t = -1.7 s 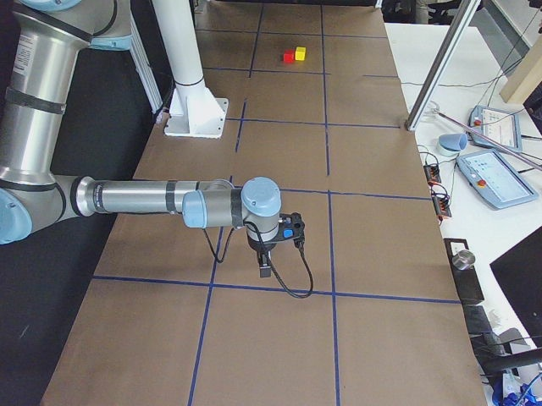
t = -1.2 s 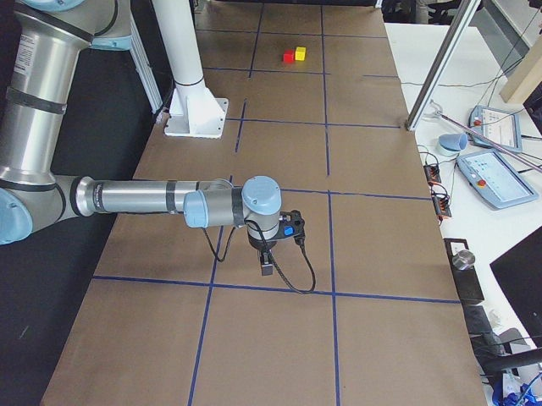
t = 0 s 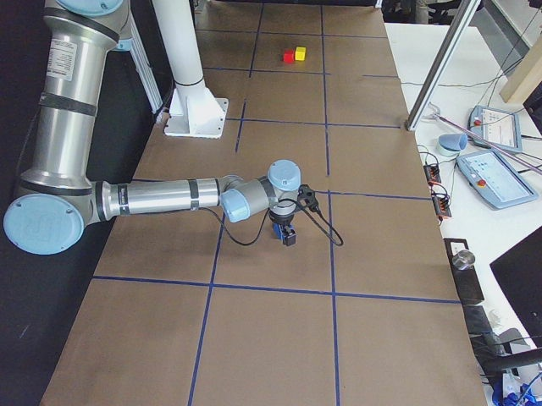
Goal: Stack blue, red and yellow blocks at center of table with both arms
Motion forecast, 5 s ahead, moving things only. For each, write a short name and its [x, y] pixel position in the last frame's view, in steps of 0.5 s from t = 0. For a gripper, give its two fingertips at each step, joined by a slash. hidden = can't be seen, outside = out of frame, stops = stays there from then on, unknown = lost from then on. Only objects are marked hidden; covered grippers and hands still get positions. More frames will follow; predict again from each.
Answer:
blue block: [284, 228] [284, 228] [284, 228] [284, 228] [289, 214] [292, 185] [293, 151] [293, 117] stops
robot's left gripper: outside/[294, 4] outside/[294, 3] outside/[294, 3] outside/[294, 3] outside/[294, 3] outside/[294, 3] outside/[294, 3] outside/[294, 3] outside/[294, 3] [298, 0]/[294, 5] [298, 17]/[293, 22]
robot's right gripper: [274, 220]/[285, 242] [279, 212]/[294, 231] [280, 215]/[294, 232] [278, 220]/[291, 236] [283, 216]/[290, 226] [293, 163]/[297, 173] [293, 123]/[294, 132] [294, 112]/[293, 121] [294, 113]/[292, 122] [295, 106]/[293, 119] [292, 108]/[289, 124]

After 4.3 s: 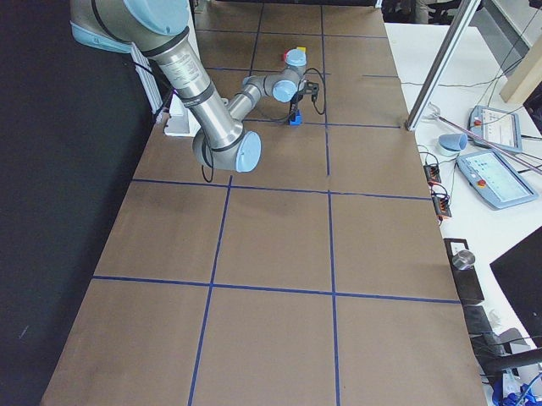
red block: [289, 57] [289, 57] [289, 57] [289, 57] [289, 57] [289, 57] [289, 57] [295, 66] [299, 76] [297, 89] [295, 101]
robot's left gripper: outside/[294, 4] [298, 10]/[294, 15] [293, 30]/[289, 35] [285, 46]/[281, 53] [284, 50]/[279, 58] [285, 51]/[281, 59] [287, 54]/[284, 60] [298, 59]/[296, 64] [293, 75]/[293, 81] [290, 93]/[291, 100] [291, 98]/[291, 106]
robot's right gripper: [295, 111]/[293, 120] [294, 104]/[292, 119] [288, 120]/[285, 137] [286, 128]/[284, 146] [286, 129]/[284, 146] [286, 129]/[284, 147] [286, 130]/[284, 148] [287, 132]/[285, 150] [283, 148]/[283, 166] [283, 163]/[284, 182] [282, 165]/[284, 184]

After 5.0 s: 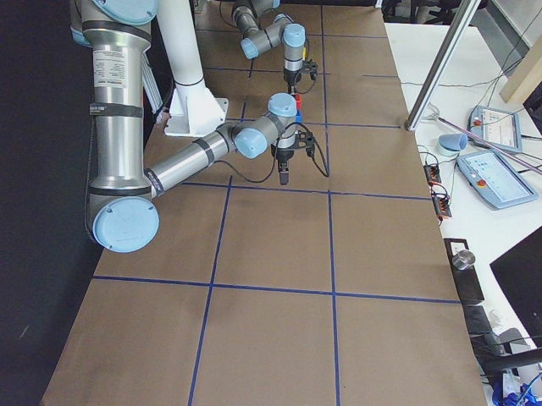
robot's left gripper: [291, 98]/[291, 106] [292, 102]/[293, 110] [292, 104]/[293, 111] [292, 101]/[293, 112] [296, 91]/[297, 102] [299, 66]/[298, 75] [300, 47]/[295, 55] [295, 35]/[292, 42] [295, 38]/[292, 47] [297, 43]/[295, 51] [299, 46]/[297, 54]

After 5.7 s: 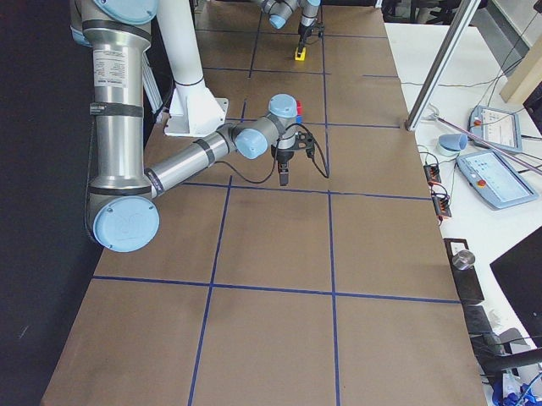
yellow block: [300, 53] [305, 58] [304, 68] [292, 87] [293, 91] [295, 95] stops
robot's left gripper: [299, 49]/[297, 57] [303, 55]/[302, 60] [304, 66]/[304, 71] [292, 84]/[294, 89] [293, 92]/[295, 99] [294, 93]/[296, 99] [294, 94]/[296, 100] [294, 94]/[296, 100] [293, 90]/[296, 100] [292, 80]/[296, 89] [292, 61]/[292, 70]
robot's right gripper: [282, 166]/[283, 185] [282, 166]/[283, 185] [282, 166]/[283, 185] [282, 165]/[283, 185] [282, 165]/[283, 184] [282, 165]/[283, 185] [282, 165]/[283, 184] [282, 165]/[283, 185] [282, 166]/[283, 185] [284, 164]/[285, 184] [285, 185]/[288, 208]

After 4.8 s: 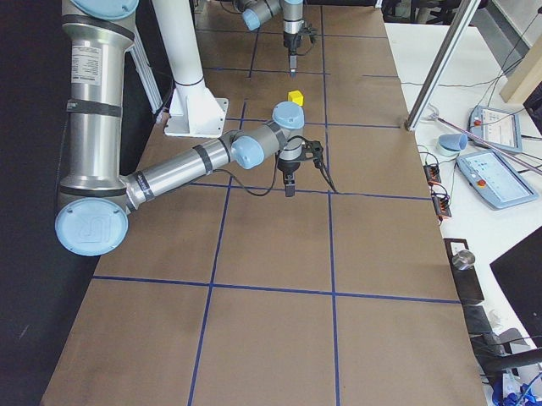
robot's left gripper: [292, 68]/[293, 76] [295, 44]/[292, 52] [299, 11]/[293, 19] outside/[294, 1] outside/[295, 1] outside outside outside outside/[294, 0] stops
robot's right gripper: [287, 174]/[289, 196] [277, 207]/[282, 232] [266, 232]/[273, 259] [265, 238]/[272, 265] [263, 239]/[269, 267] [258, 242]/[263, 270] [257, 245]/[260, 274] [256, 247]/[260, 275] [265, 243]/[270, 271] [275, 243]/[280, 272] [280, 240]/[287, 269]

